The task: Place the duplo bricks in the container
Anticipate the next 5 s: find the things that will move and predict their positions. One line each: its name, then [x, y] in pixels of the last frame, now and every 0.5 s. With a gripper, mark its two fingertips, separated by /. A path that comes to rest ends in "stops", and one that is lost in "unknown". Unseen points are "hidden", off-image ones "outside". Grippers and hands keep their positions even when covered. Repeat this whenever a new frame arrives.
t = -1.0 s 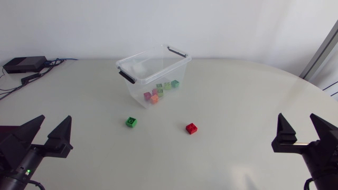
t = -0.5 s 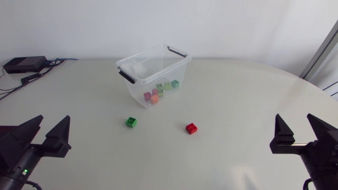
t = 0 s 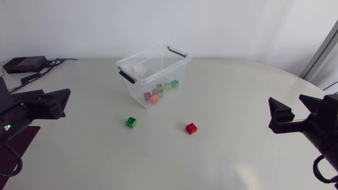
green duplo brick: [131, 122] [131, 122] [131, 122] [131, 122] [133, 122] [128, 106] [131, 101] [134, 97] [144, 93] stops
red duplo brick: [191, 128] [191, 128] [191, 128] [191, 128] [191, 128] [191, 130] hidden hidden hidden hidden [154, 90]
robot's left gripper: [45, 94]/[73, 94] [87, 106]/[109, 109] [113, 117]/[131, 123] [122, 118]/[136, 124] [133, 122]/[138, 124] [126, 104]/[132, 107] [123, 61]/[130, 62] [133, 57]/[144, 58] [110, 42]/[132, 45] [84, 54]/[110, 58] [67, 71]/[94, 76]
robot's right gripper: [265, 102]/[297, 99] [238, 99]/[265, 96] [211, 114]/[233, 109] [196, 125]/[214, 116] [189, 132]/[205, 123] [186, 133]/[196, 126] [188, 124]/[194, 120] [177, 91]/[184, 87] [164, 58]/[171, 55] [149, 54]/[156, 52] [142, 61]/[160, 54]

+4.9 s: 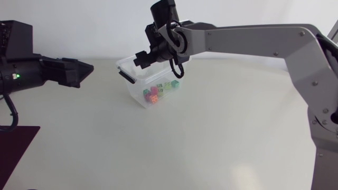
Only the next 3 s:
robot's left gripper: [69, 67]/[96, 72] [49, 83]/[78, 88] [36, 93]/[67, 97] [30, 98]/[63, 103] [28, 106]/[62, 111] [29, 111]/[64, 116] [38, 114]/[69, 117]
robot's right gripper: [142, 63]/[158, 57] [184, 47]/[208, 40] [231, 70]/[259, 63] [245, 91]/[274, 84] [250, 101]/[281, 94] [258, 108]/[290, 102] [263, 114]/[294, 112]

